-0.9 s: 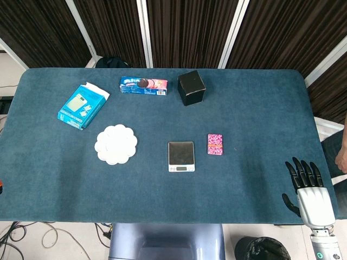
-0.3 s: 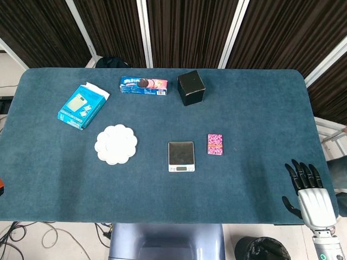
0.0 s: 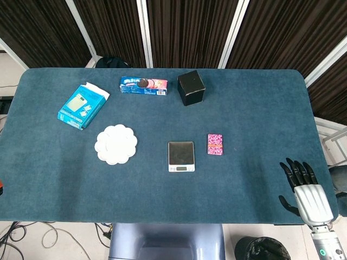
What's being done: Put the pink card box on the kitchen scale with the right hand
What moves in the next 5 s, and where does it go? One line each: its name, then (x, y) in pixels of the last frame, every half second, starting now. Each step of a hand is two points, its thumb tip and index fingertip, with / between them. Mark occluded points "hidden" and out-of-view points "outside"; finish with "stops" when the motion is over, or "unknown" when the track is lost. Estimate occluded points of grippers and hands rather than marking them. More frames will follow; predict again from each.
pink card box: (215, 145) (215, 145) (215, 145) (215, 145) (215, 145) (215, 145) (209, 143) (190, 150) (183, 153) stops
right robot hand: (280, 196)/(281, 162) (252, 174)/(247, 141) (227, 161)/(220, 131) (218, 157)/(211, 130) (218, 156)/(211, 129) (218, 156)/(212, 129) (213, 155)/(206, 127) (195, 162)/(186, 133) (188, 165)/(178, 136) (189, 164)/(179, 135) (204, 165)/(193, 135)

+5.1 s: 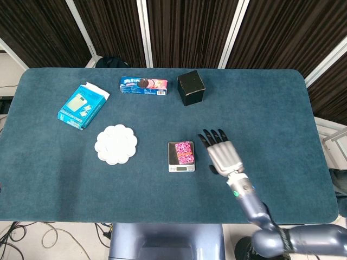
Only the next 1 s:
right robot hand: (210, 166)/(199, 135) (265, 190)/(263, 157) (281, 197)/(281, 164)

